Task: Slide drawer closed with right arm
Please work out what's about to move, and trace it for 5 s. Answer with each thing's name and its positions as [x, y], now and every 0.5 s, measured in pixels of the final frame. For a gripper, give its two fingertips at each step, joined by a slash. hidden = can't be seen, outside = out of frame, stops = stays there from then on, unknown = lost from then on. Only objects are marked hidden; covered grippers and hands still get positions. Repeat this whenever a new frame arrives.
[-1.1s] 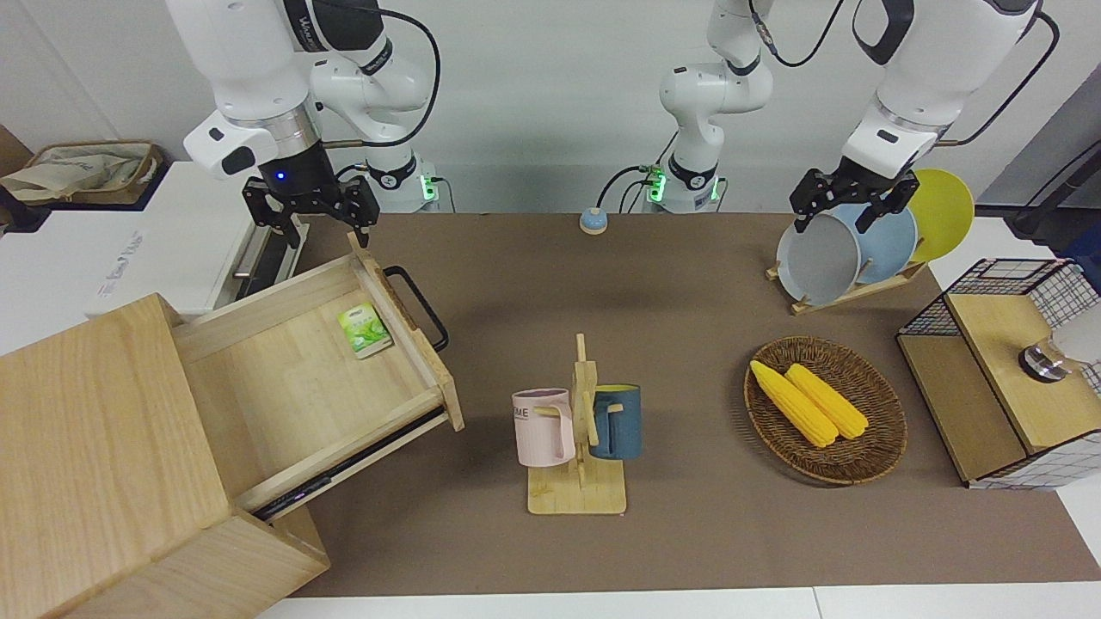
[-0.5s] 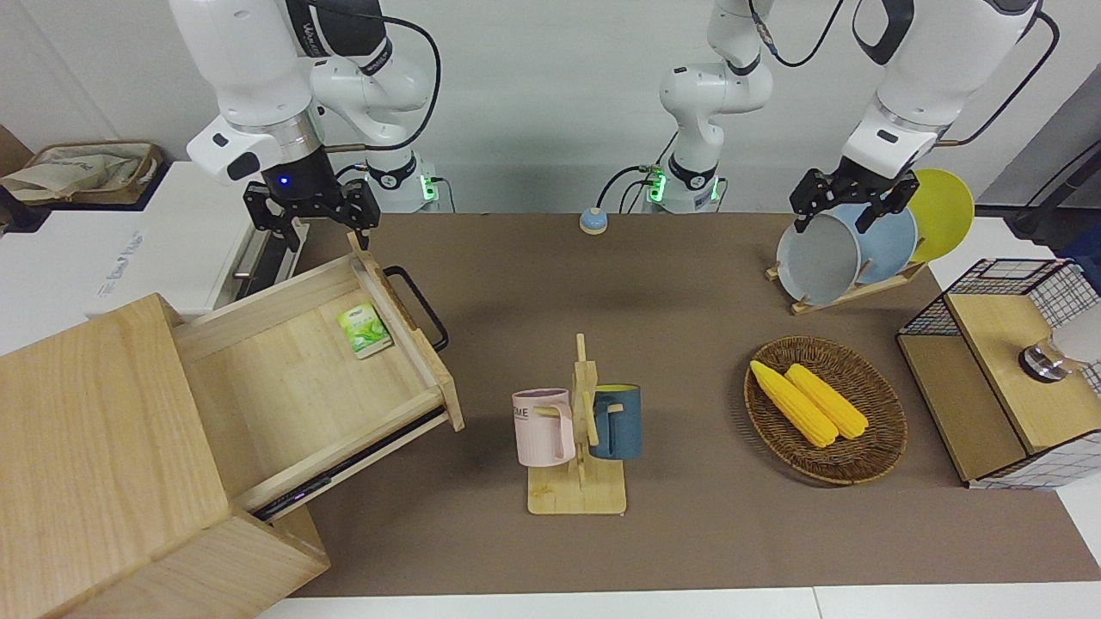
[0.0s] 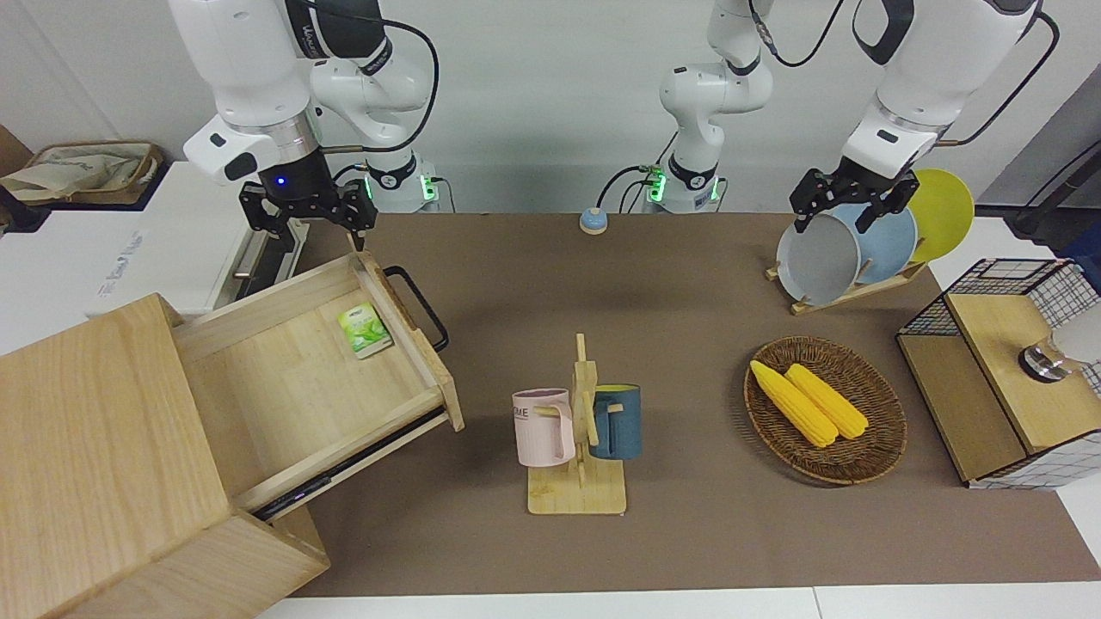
wooden drawer with black handle: [310, 380] [310, 380] [310, 380] [310, 380] [310, 380] [310, 380] [310, 380] [306, 382] [294, 388] [282, 394] [259, 407]
small green packet: [363, 328] [363, 328] [363, 328] [363, 328] [363, 328] [363, 328] [363, 328] [359, 330] [346, 337] [333, 343] [308, 355]
left gripper: [289, 249]/[360, 248] [304, 251]/[352, 250] [320, 253]/[345, 253] [338, 253]/[344, 253] [378, 245]/[385, 245] [430, 249]/[437, 249] [453, 280]/[460, 280] [451, 306]/[458, 306] [433, 325]/[439, 325] [415, 345]/[420, 344] [389, 359]/[395, 358]

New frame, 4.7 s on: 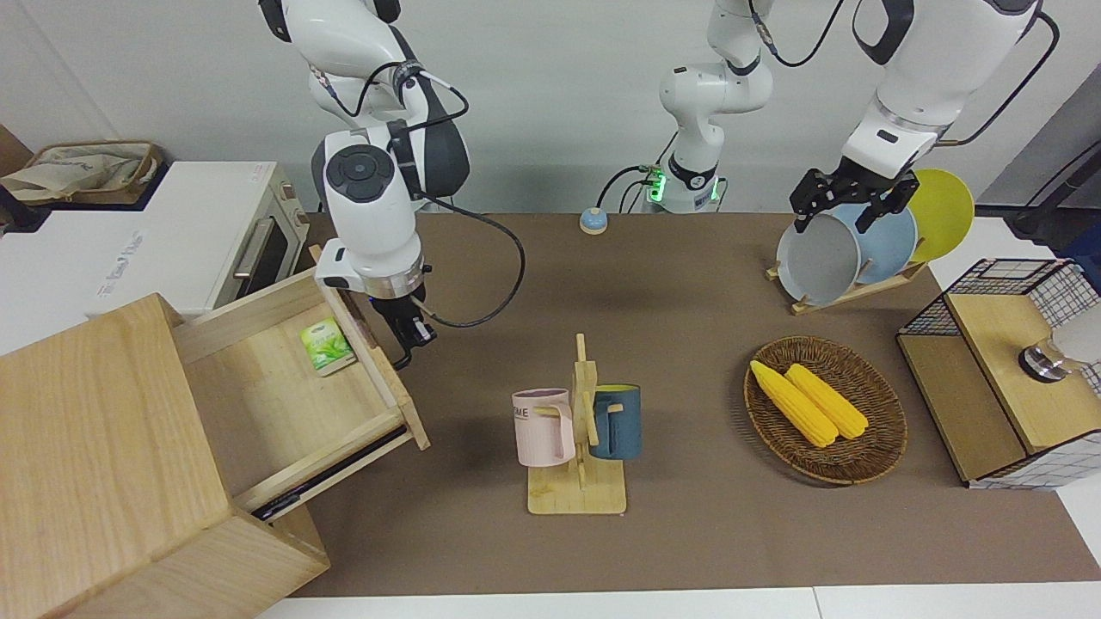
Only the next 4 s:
wooden drawer with black handle: [277, 397] [244, 415] [210, 434] [172, 455] [149, 467] stops
small green packet: [327, 346] [291, 363] [255, 380] [214, 401] hidden hidden hidden hidden hidden
left gripper: [406, 354]/[411, 352] [374, 364]/[380, 362] [342, 374]/[349, 372] [300, 381]/[307, 379] [278, 384]/[285, 383] [296, 384]/[302, 382] [335, 373]/[342, 372] [380, 326]/[387, 326] [387, 292]/[394, 292]

